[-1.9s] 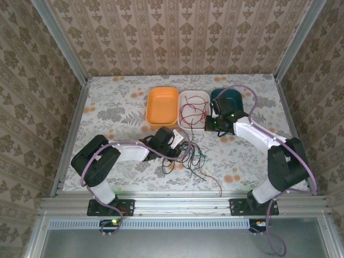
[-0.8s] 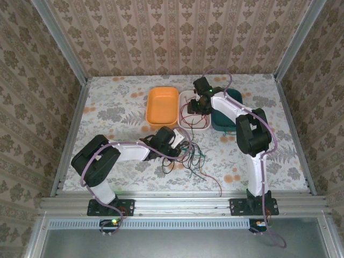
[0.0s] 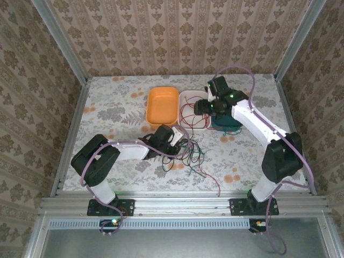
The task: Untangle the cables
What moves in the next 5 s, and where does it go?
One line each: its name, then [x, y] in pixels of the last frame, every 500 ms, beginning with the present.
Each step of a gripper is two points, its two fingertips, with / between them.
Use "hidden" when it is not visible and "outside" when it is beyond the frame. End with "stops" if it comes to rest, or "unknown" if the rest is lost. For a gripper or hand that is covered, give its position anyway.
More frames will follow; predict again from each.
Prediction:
red cable: [200, 166] [199, 164] [199, 164] [206, 156] [217, 137] [227, 118] [236, 104] [229, 96] [206, 99] [200, 104] [200, 109]
black cable: [188, 147] [187, 146] [187, 146] [188, 145] [192, 143] [196, 141] stops
black cable: [180, 156] [180, 154] [180, 154] [180, 154] [184, 152] [190, 150] stops
black cable: [192, 158] [191, 156] [191, 156] [191, 156] [193, 156] [197, 156] stops
green cable: [195, 157] [193, 155] [194, 154] [198, 149] [206, 142] [213, 140] [216, 140] stops
robot's right gripper: [197, 110]/[211, 111] [206, 158]/[217, 158] [197, 167]/[203, 166] [209, 160]/[209, 160] [232, 127]/[233, 127] [254, 109]/[254, 110] [271, 98]/[272, 98] [239, 81]/[239, 81] [207, 89]/[208, 89] [197, 96]/[198, 96] [202, 106]/[203, 107]

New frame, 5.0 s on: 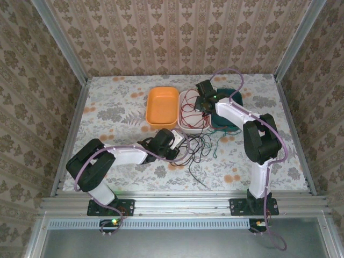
black cable: [196, 141] [196, 141] [196, 141] [196, 141] [196, 141] [200, 139] [212, 127] [222, 109] [225, 102] [225, 100] [227, 106]
black cable: [199, 155] [199, 155] [199, 155] [199, 155] [199, 155] [198, 156] [198, 159] [203, 152] [205, 151] stops
robot's left gripper: [177, 150]/[177, 150] [176, 150]/[177, 151] [177, 151]/[177, 151] [176, 152]/[177, 152] [176, 152]/[177, 152] [176, 152]/[177, 153] [185, 147]/[186, 148] [179, 150]/[182, 154] [173, 148]/[183, 157] [176, 137]/[186, 146] [178, 127]/[189, 136]
robot's right gripper: [202, 106]/[203, 106] [200, 107]/[209, 109] [201, 130]/[207, 130] [202, 140]/[209, 140] [207, 144]/[214, 144] [216, 134]/[217, 134] [234, 103]/[235, 103] [255, 71]/[256, 71] [251, 62]/[252, 62] [245, 57]/[246, 57] [247, 69]/[248, 69]

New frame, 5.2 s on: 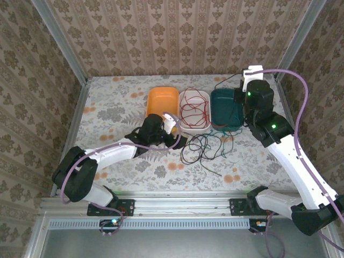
black cable: [228, 109] [233, 79] [224, 60] [203, 56] [175, 71] [168, 77] [164, 84] [165, 93] [167, 102] [166, 107] [165, 108]
robot's left gripper: [176, 129]/[186, 138] [169, 133]/[182, 139] [166, 133]/[179, 138] [152, 128]/[167, 129] [130, 134]/[146, 130] [130, 135]/[145, 131] [130, 136]/[145, 132] [130, 135]/[145, 131] [130, 136]/[145, 132] [132, 133]/[148, 131] [141, 129]/[157, 130]
robot's right gripper: [246, 79]/[247, 79] [256, 50]/[257, 50] [258, 20]/[259, 20] [223, 13]/[224, 13] [181, 44]/[181, 44] [173, 46]/[173, 46] [168, 47]/[168, 47] [171, 85]/[172, 85] [180, 96]/[180, 96] [174, 101]/[175, 101] [172, 97]/[181, 97]

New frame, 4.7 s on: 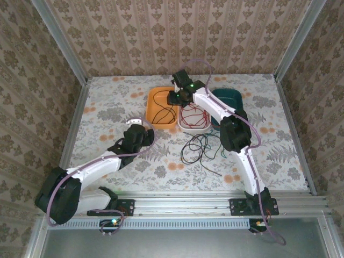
black cable: [194, 149] [194, 149] [194, 149] [194, 149] [194, 149] [194, 147] [196, 144] [196, 144] [196, 147] [192, 149] [184, 143]
black cable: [206, 151] [206, 151] [206, 151] [206, 151] [206, 151] [205, 151] [203, 150] [201, 152] [199, 156] stops
green cable: [217, 141] [217, 141] [217, 141] [217, 141] [217, 141] [216, 140] [213, 139] [209, 140] [207, 142] [208, 144] [212, 145]
robot's left gripper: [135, 131]/[151, 130] [151, 129]/[166, 133] [183, 140]/[191, 147] [192, 141]/[198, 151] [202, 142]/[207, 150] [204, 146]/[204, 146] [199, 130]/[199, 130] [195, 133]/[195, 133] [194, 136]/[194, 136] [188, 139]/[188, 139] [172, 124]/[172, 124]
robot's right gripper: [170, 102]/[175, 102] [180, 88]/[189, 89] [207, 100]/[217, 102] [216, 106]/[226, 109] [225, 109]/[235, 113] [226, 110]/[236, 114] [226, 109]/[236, 113] [208, 116]/[215, 119] [199, 127]/[205, 128] [208, 135]/[208, 135] [223, 146]/[223, 146]

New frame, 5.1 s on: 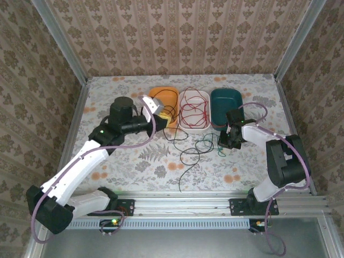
black cable: [182, 139] [179, 112] [167, 91] [143, 75] [119, 58] [134, 74] [149, 89] [159, 101] [163, 109] [165, 108] [162, 112]
black cable: [197, 157] [202, 148] [207, 149] stops
robot's left gripper: [170, 119]/[170, 119] [156, 86]/[157, 86] [143, 64]/[143, 64] [108, 35]/[108, 35] [97, 5]/[98, 5] [131, 20]/[132, 20] [141, 41]/[141, 41] [166, 81]/[166, 81] [176, 98]/[177, 98] [181, 91]/[181, 91] [163, 100]/[163, 100]

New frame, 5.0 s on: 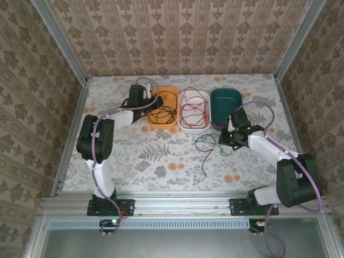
black cable: [206, 149] [206, 149] [206, 149] [206, 149] [207, 148] [207, 148] [206, 147] [190, 126] [170, 102] [163, 101] [161, 107]
robot's left gripper: [163, 100]/[163, 100] [161, 96]/[172, 98] [192, 124]/[199, 134] [204, 137]/[210, 147] [213, 136]/[218, 145] [216, 139]/[219, 144] [217, 144]/[217, 144] [214, 128]/[214, 129] [185, 91]/[185, 91] [161, 77]/[161, 77] [167, 95]/[167, 95]
robot's right gripper: [222, 140]/[222, 140] [222, 139]/[222, 139] [224, 138]/[224, 138] [222, 138]/[223, 139] [222, 135]/[223, 135] [225, 136]/[226, 136] [229, 132]/[230, 133] [234, 136]/[234, 137] [235, 140]/[236, 140] stops

